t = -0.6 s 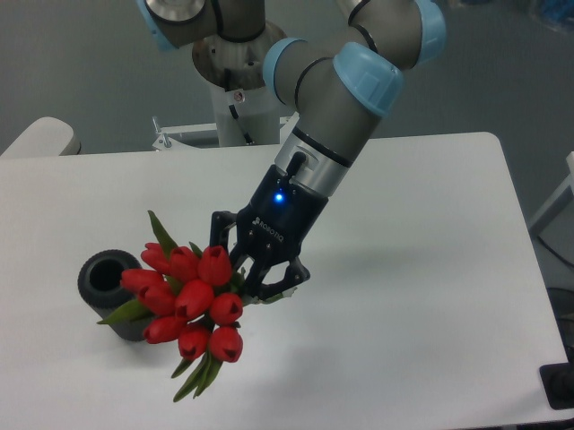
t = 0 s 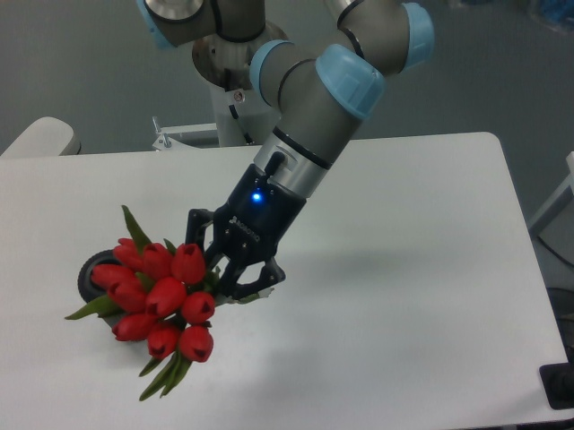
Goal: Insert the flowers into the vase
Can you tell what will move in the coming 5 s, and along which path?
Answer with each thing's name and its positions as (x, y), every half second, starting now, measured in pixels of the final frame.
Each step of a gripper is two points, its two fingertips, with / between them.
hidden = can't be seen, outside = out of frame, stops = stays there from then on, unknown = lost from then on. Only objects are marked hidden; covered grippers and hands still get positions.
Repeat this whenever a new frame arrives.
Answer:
bouquet of red tulips: (161, 299) (125, 283) (88, 266) (60, 234) (39, 193) (34, 195) (52, 217) (69, 243) (73, 254) (78, 266) (81, 273)
gripper: (205, 314)/(188, 300) (180, 314)/(163, 299) (130, 305)/(114, 289) (90, 271)/(77, 251) (52, 237)/(43, 216) (44, 240)/(38, 221) (66, 255)/(60, 237) (91, 280)/(82, 255) (108, 295)/(91, 249) (126, 299)/(105, 246) (169, 284)/(144, 237)

